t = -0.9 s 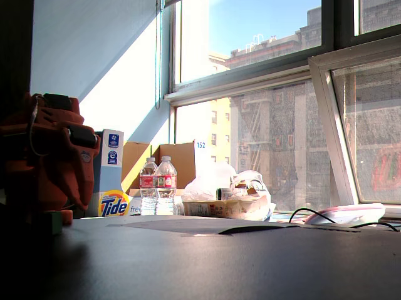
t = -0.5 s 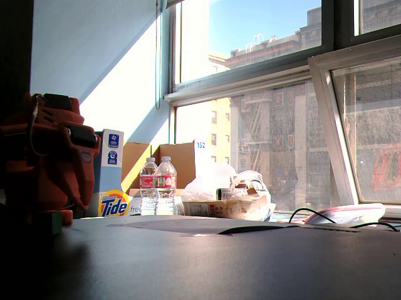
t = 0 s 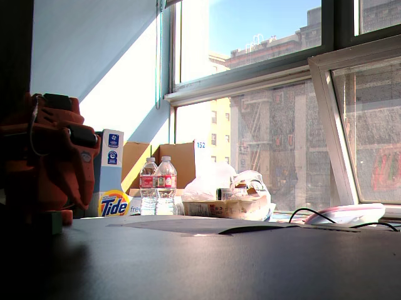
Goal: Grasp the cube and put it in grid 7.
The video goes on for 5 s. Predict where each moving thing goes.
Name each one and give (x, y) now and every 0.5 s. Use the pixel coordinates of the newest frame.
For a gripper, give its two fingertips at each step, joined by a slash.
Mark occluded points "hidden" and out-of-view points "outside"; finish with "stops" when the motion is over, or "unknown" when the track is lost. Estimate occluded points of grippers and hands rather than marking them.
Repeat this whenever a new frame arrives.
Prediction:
green cube: (47, 223) (47, 223) (47, 223) (47, 223) (47, 223) (42, 223) (36, 222) (30, 221) (116, 173) (180, 170) (210, 194)
red robot gripper: (84, 210)/(86, 206) (84, 210)/(86, 206) (85, 209)/(87, 204) (81, 211)/(83, 208) (60, 183)/(71, 177) (45, 190)/(62, 185) (32, 208)/(54, 206) (20, 226)/(46, 226) (109, 181)/(129, 175) (174, 176)/(187, 166) (205, 200)/(216, 192)

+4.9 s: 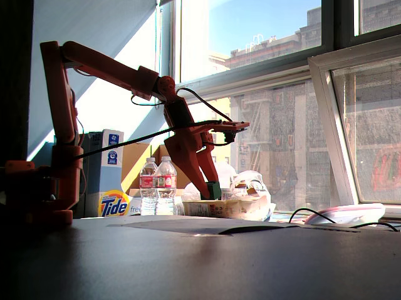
green cube: (212, 191) (202, 205) (201, 205) (201, 210) (201, 213) stops
red robot gripper: (207, 197)/(217, 189) (196, 211)/(209, 205) (197, 211)/(209, 204) (200, 194)/(212, 186) (197, 167)/(207, 160) (170, 105)/(173, 100) (88, 171)/(90, 166) (85, 222)/(87, 217) stops

